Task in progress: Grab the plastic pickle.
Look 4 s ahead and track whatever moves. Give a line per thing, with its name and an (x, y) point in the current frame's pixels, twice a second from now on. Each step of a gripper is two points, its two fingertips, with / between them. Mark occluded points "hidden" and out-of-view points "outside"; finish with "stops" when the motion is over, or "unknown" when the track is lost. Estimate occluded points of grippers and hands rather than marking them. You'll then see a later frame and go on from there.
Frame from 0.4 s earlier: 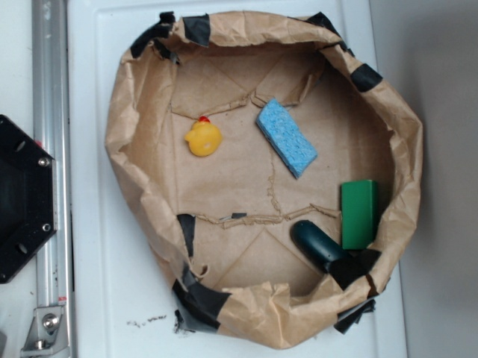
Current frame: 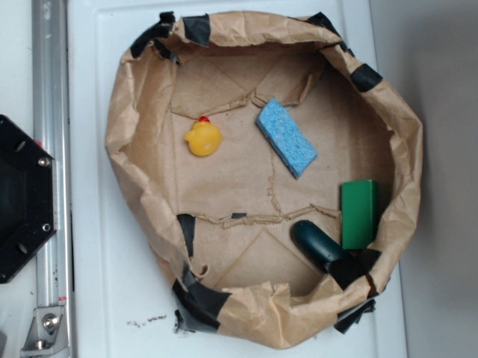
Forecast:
black robot gripper: outside outside (218, 151)/(270, 163) (226, 136)/(278, 148) (244, 152)/(295, 164) (269, 183)/(314, 195) (286, 214)/(327, 218) (300, 243)/(337, 239) (308, 261)/(344, 252)

